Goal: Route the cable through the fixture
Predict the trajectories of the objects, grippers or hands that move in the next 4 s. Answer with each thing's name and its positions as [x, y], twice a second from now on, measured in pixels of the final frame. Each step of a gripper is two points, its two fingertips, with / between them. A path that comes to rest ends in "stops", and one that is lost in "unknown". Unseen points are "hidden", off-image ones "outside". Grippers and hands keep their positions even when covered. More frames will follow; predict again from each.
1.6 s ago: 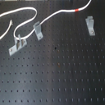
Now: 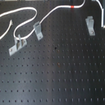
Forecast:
white cable with red marker: [42, 21] [42, 20] [43, 19] [43, 19] stops
robot gripper: [94, 1]/[94, 0] [92, 6]/[91, 4] [89, 12]/[88, 10] [86, 15]/[86, 12] [86, 17]/[85, 15] [86, 19]/[85, 17] [84, 21]/[83, 19] [81, 21]/[80, 19] [80, 22]/[79, 20]

